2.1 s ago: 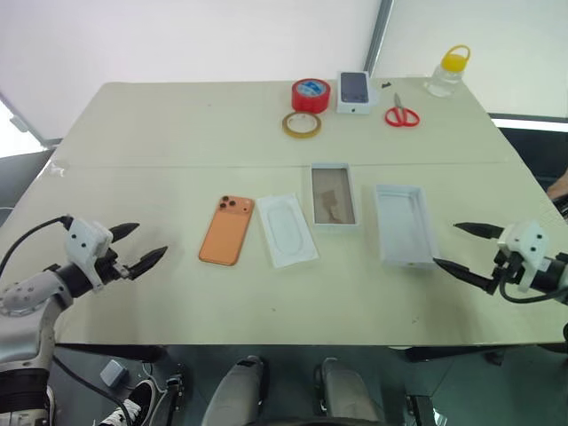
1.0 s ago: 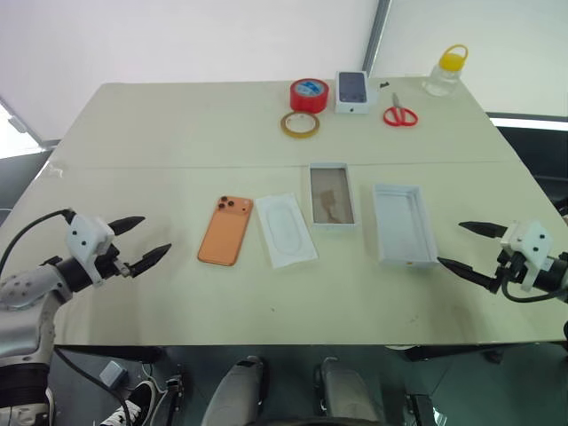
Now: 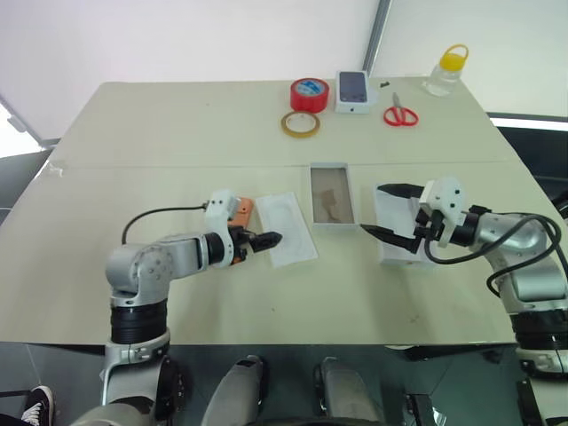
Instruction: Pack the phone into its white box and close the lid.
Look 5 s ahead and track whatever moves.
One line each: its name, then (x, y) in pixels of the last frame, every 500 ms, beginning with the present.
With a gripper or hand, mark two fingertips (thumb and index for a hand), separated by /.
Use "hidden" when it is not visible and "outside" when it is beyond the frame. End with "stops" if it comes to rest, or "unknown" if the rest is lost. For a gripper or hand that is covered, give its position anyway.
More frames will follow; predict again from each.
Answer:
white insert tray: (287, 230) (290, 230) (299, 225) (280, 218) (285, 204) (289, 193) (298, 196) (308, 221) (310, 229) stops
white box base: (334, 197) (334, 197) (334, 197) (334, 197) (326, 208) (316, 222) (310, 230) stops
left gripper: (281, 235)/(275, 242) (291, 222)/(287, 228) (284, 225)/(279, 230) (264, 216)/(261, 220) (268, 202)/(264, 206) (270, 192)/(266, 197) (279, 195)/(274, 199) (290, 205)/(285, 211) (276, 192)/(277, 203) (221, 182)/(245, 207) (221, 173)/(247, 191)
right gripper: (377, 187)/(360, 225) (378, 186)/(361, 225) (376, 187)/(359, 225) (349, 211)/(339, 250) (330, 220)/(324, 253) (313, 236)/(311, 262) (322, 237)/(319, 265) (354, 223)/(350, 249) (339, 216)/(335, 235) (310, 233)/(310, 237) (303, 221)/(303, 230)

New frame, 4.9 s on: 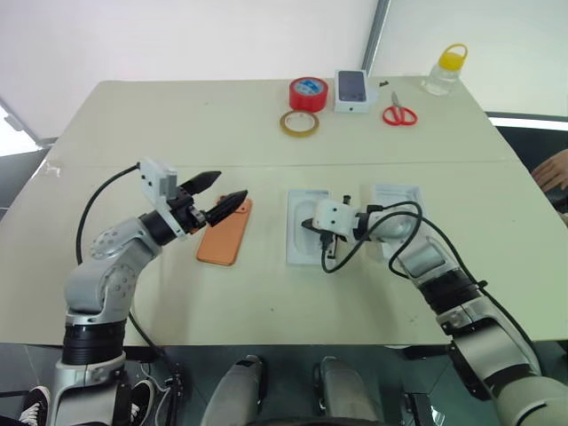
white insert tray: (311, 227) (311, 227) (311, 227) (311, 227) (323, 214) (325, 216) (319, 225) stops
white box base: (310, 230) (310, 230) (310, 230) (310, 230) (322, 216) (325, 218) (319, 227) stops
left gripper: (222, 172)/(248, 190) (219, 178)/(245, 197) (219, 181)/(245, 202) (221, 182)/(246, 205) (221, 183)/(246, 205) (215, 188)/(240, 207) (205, 196)/(229, 211) (202, 212)/(209, 218) (213, 221)/(202, 227) (225, 218)/(212, 226) (229, 217)/(216, 226)
right gripper: (302, 222)/(303, 225) (309, 220)/(306, 248) (311, 251)/(310, 273) (306, 261)/(306, 268) (319, 245)/(319, 249) (322, 239)/(322, 252) (318, 234)/(319, 263) (284, 218)/(282, 236) (248, 226)/(248, 231) stops
human hand: (532, 173)/(535, 182) (537, 177)/(540, 186) (536, 177)/(540, 186) (534, 175)/(538, 184) (535, 175)/(539, 184) (534, 175)/(537, 184) (533, 176)/(537, 185) (544, 168)/(547, 177) (560, 162)/(564, 171) outside outside

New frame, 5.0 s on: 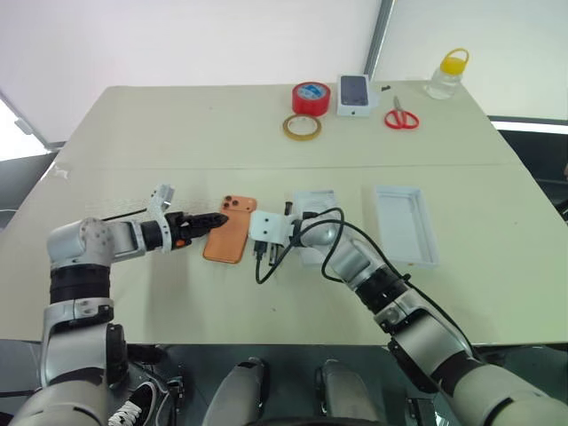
orange phone: (230, 229) (232, 228) (234, 226) (234, 226) (226, 227) (226, 226) (225, 229) (227, 227) (218, 209) (226, 202) (230, 201)
left gripper: (229, 217)/(216, 226) (232, 216)/(219, 225) (235, 214)/(220, 224) (239, 217)/(224, 226) (241, 224)/(224, 231) (240, 228)/(225, 233) (229, 232)/(222, 236) (229, 232)/(223, 235) (222, 215)/(217, 219) (230, 208)/(225, 212) (233, 207)/(228, 212)
right gripper: (251, 225)/(251, 230) (254, 225)/(254, 229) (256, 224)/(256, 229) (257, 224)/(257, 228) (249, 228)/(249, 233) (249, 228)/(249, 233) (248, 228)/(248, 233) (248, 228)/(248, 233) (245, 193)/(241, 229) (305, 246)/(310, 278) (319, 258)/(319, 265)
human hand: outside (559, 173)/(562, 183) (558, 170)/(562, 180) (556, 169)/(561, 178) (542, 167)/(546, 177) (539, 170)/(543, 178) (538, 167)/(544, 176) (536, 171)/(542, 179) (558, 165)/(562, 176) (552, 164)/(556, 174) (561, 166)/(563, 175)

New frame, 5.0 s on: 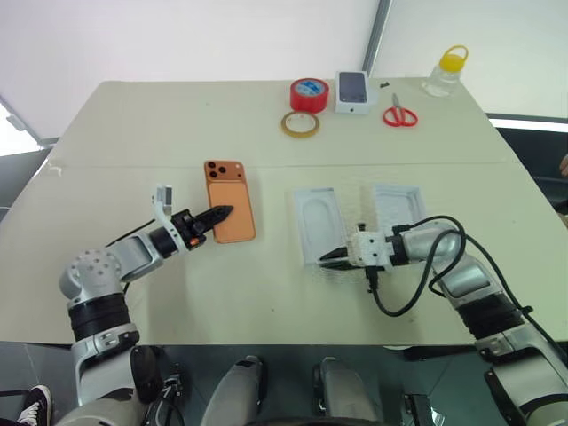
orange phone: (230, 201) (247, 206) (269, 211) (290, 217) (290, 218) (290, 218) (301, 229) (333, 233) (352, 232) (368, 232) (363, 231)
white insert tray: (321, 225) (311, 223) (300, 222) (289, 220) (289, 220) (289, 220) (301, 231) (333, 235) (352, 233) (368, 233) (364, 233)
white box base: (321, 227) (311, 226) (300, 224) (289, 222) (289, 222) (289, 222) (301, 233) (333, 237) (352, 235) (368, 234) (364, 234)
white box lid: (405, 225) (405, 225) (405, 225) (405, 225) (405, 225) (405, 225) (405, 225) (413, 225) (425, 225) (435, 226) (432, 222)
left gripper: (233, 207)/(228, 212) (250, 206)/(242, 212) (270, 203)/(259, 213) (290, 201)/(277, 213) (269, 192)/(259, 201) (247, 195)/(242, 201) (279, 224)/(274, 228) (307, 233)/(303, 236) (326, 228)/(321, 231) (343, 226)/(338, 230) (313, 215)/(309, 220)
right gripper: (319, 258)/(319, 265) (319, 248)/(318, 261) (320, 233)/(316, 256) (320, 219)/(315, 251) (320, 208)/(314, 239) (328, 203)/(329, 207) (326, 224)/(327, 227) (352, 223)/(354, 226) (373, 223)/(375, 226) (390, 224)/(392, 227) (400, 221)/(402, 223)
human hand: (561, 166)/(563, 175) (557, 170)/(561, 180) (555, 172)/(559, 183) (553, 175)/(557, 185) (551, 173)/(556, 184) (549, 178)/(555, 186) (549, 182)/(555, 191) (550, 184)/(556, 193) (551, 185)/(556, 195) (548, 185)/(554, 196) (539, 181)/(545, 192)

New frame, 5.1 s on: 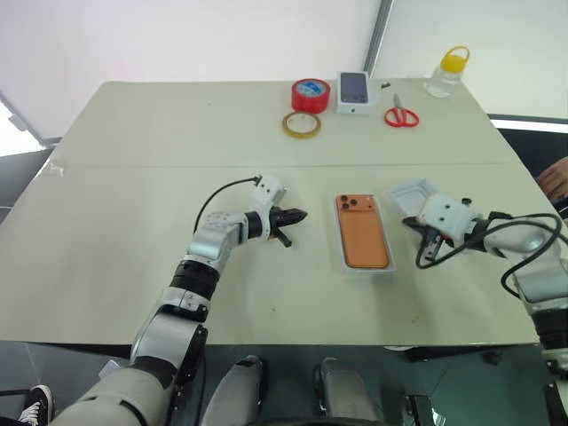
white box lid: (431, 221) (431, 221) (431, 221) (431, 221) (428, 213) (397, 177) (345, 178) (318, 199) (412, 157) (426, 230) (419, 235)
left gripper: (307, 213)/(303, 217) (276, 186)/(293, 213) (276, 217)/(281, 258) (269, 223)/(270, 268) (272, 218)/(278, 263) (272, 209)/(282, 249) (270, 193)/(287, 226) (268, 187)/(288, 217) (268, 188)/(288, 217) (264, 193)/(280, 226) (261, 211)/(273, 248)
right gripper: (402, 220)/(404, 223) (397, 232)/(399, 235) (399, 235)/(404, 235) (401, 244)/(412, 242) (408, 228)/(413, 230) (382, 185)/(387, 186) (338, 180)/(343, 185) (318, 197)/(325, 203) (407, 161)/(411, 166) (409, 241)/(414, 241) (394, 255)/(411, 246)

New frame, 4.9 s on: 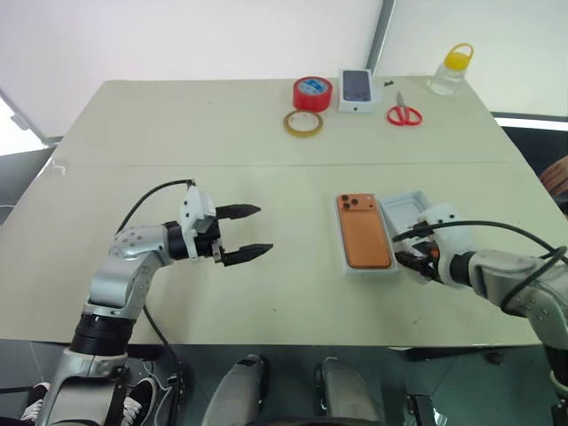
white box lid: (420, 235) (418, 235) (418, 235) (417, 230) (411, 190) (354, 161) (310, 191) (312, 206) (315, 221) (334, 223) (352, 226)
left gripper: (261, 209)/(273, 245) (264, 222)/(271, 261) (264, 230)/(272, 269) (265, 230)/(273, 269) (266, 225)/(275, 264) (262, 212)/(274, 248) (262, 207)/(275, 241) (279, 217)/(284, 237) (296, 227)/(292, 232) (321, 215)/(317, 220) (345, 209)/(342, 214)
right gripper: (395, 255)/(410, 247) (391, 257)/(414, 241) (396, 261)/(416, 251) (404, 252)/(412, 248) (397, 206)/(399, 199) (338, 168)/(343, 170) (300, 195)/(306, 201) (304, 211)/(311, 216) (307, 227)/(315, 232) (344, 208)/(351, 213) (386, 185)/(391, 191)

